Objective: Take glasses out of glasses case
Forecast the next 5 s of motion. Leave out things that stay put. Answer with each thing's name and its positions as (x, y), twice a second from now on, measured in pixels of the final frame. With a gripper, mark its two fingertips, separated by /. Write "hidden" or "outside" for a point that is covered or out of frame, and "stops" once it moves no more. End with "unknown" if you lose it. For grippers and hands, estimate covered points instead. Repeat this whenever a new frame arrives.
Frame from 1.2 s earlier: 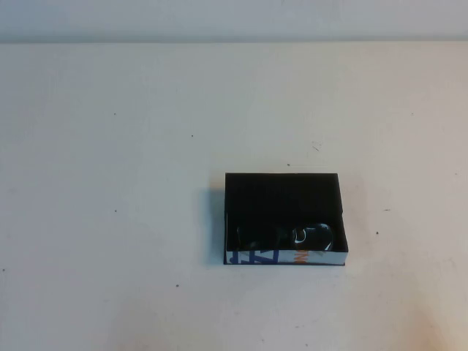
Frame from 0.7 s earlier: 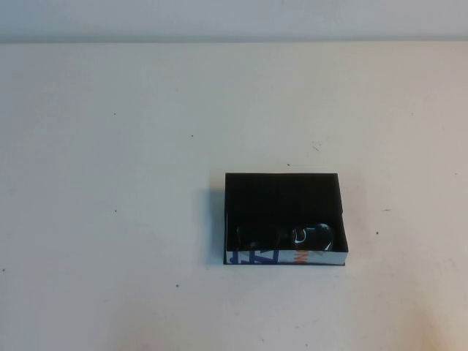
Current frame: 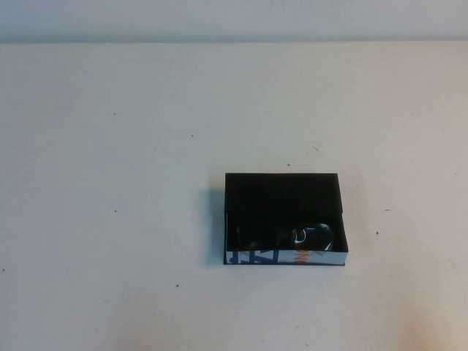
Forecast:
black-framed glasses: (285, 238) (285, 238) (285, 238) (285, 238) (285, 238) (287, 243) (287, 247) (304, 240) (346, 223) (388, 206) (412, 225)
robot's right gripper: outside outside outside outside (384, 199)/(384, 199) (327, 206)/(327, 206) (290, 244)/(290, 227) (283, 249)/(284, 230) (280, 235)/(280, 233) (324, 161)/(326, 160) (434, 247)/(437, 248)

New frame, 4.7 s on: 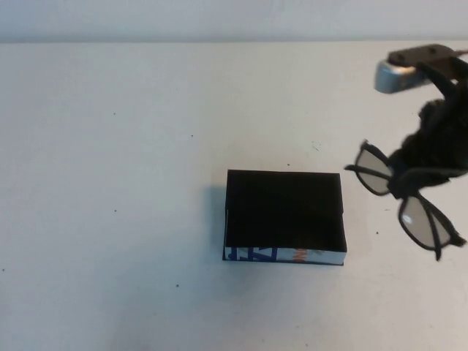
black-framed glasses: (404, 200) (417, 242) (420, 270) (414, 274) stops
robot's right gripper: (395, 194)/(397, 194) (431, 253)/(433, 253) (425, 269)/(427, 269) (415, 258)/(438, 263) outside outside outside outside outside outside outside

